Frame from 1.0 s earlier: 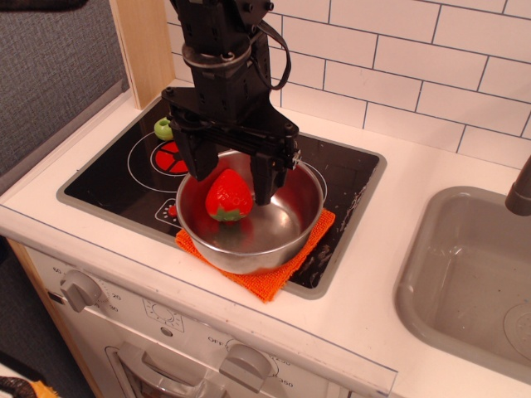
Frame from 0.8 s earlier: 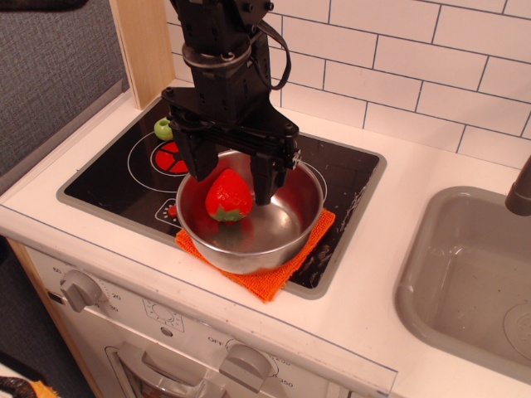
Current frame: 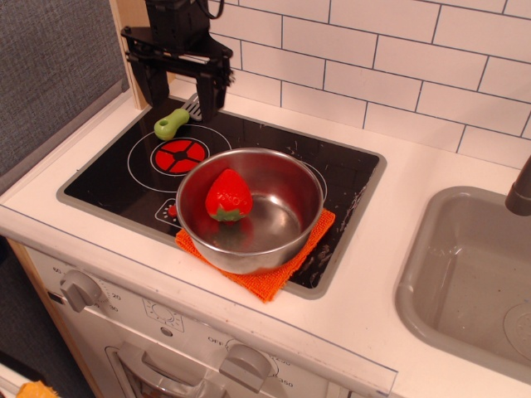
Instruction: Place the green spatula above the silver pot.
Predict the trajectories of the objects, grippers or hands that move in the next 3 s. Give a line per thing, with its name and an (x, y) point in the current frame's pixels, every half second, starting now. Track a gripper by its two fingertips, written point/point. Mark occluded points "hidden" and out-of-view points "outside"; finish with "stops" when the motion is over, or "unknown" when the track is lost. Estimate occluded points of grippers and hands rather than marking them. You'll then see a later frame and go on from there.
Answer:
green-handled spatula: (181, 117) (181, 117) (181, 117) (178, 118) (230, 94) (305, 138) (334, 162)
black robot gripper: (157, 106)/(207, 121) (144, 119)/(192, 131) (144, 133)/(190, 139) (151, 142)/(177, 144) (206, 115)/(234, 124) (280, 162)/(307, 173) (304, 183)/(341, 195)

